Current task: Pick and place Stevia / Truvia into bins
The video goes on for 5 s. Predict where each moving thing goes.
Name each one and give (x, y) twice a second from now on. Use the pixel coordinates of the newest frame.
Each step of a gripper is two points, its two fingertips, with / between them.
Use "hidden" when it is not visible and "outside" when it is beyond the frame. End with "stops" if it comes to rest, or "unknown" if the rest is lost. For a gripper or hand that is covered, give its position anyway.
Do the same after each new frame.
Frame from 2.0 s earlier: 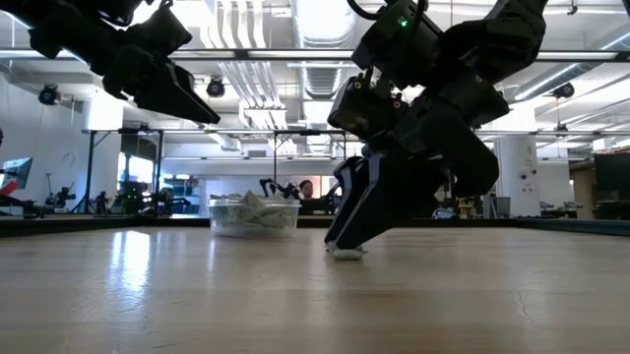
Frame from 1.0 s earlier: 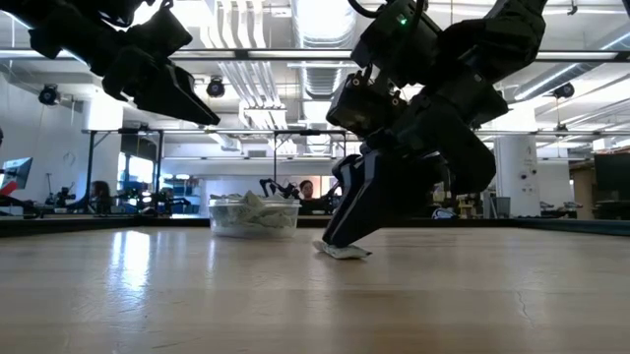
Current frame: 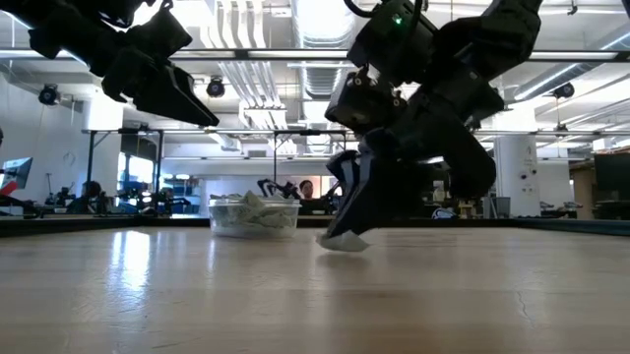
white sweetener packet: (343, 241) (270, 163) (269, 149) (263, 180) (270, 197) stops
robot's right gripper: (333, 244)/(333, 244) (268, 164)/(267, 164) (264, 148)/(264, 148) (259, 177)/(259, 177) (258, 181)/(260, 180) (265, 176)/(268, 175) (260, 175)/(260, 175) (258, 199)/(258, 199) (258, 206)/(258, 206) (259, 194)/(259, 194) (255, 181)/(255, 181)

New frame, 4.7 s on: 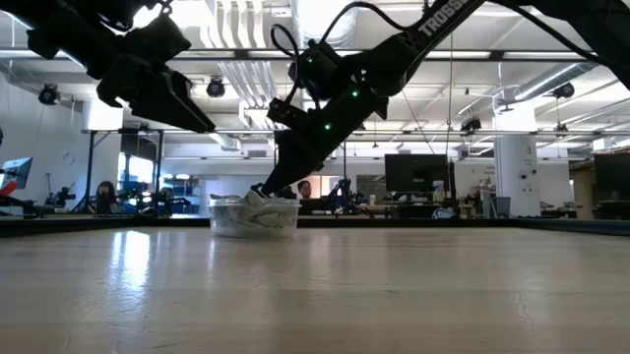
robot's left gripper: (211, 128)/(204, 129) (210, 130)/(203, 131) (204, 84)/(198, 81) (180, 52)/(174, 45) (151, 36)/(144, 26) (163, 51)/(157, 40) (164, 50)/(154, 36) (167, 84)/(156, 73) (158, 101)/(138, 93) stops
robot's right gripper: (263, 192)/(263, 192) (253, 179)/(253, 179) (278, 75)/(278, 75) (346, 3)/(346, 3) outside outside outside (421, 13)/(421, 13) (424, 15)/(424, 15) (449, 22)/(449, 22) (490, 43)/(490, 43)

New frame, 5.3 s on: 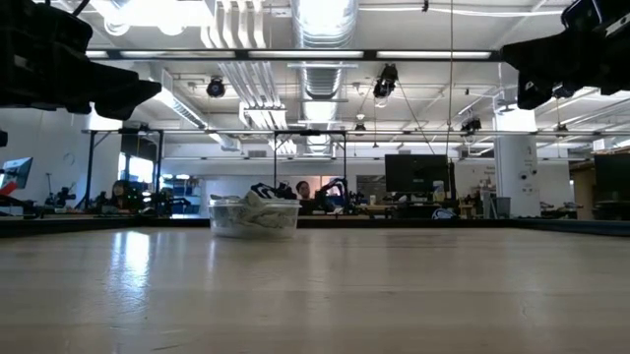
robot's left gripper: (159, 105)/(139, 98) (159, 105)/(139, 99) (159, 107)/(139, 102) (161, 104)/(142, 95) (167, 119)/(155, 112) (168, 124)/(156, 119) stops
robot's right gripper: (498, 54)/(498, 54) (491, 91)/(491, 91) (495, 101)/(495, 101) stops

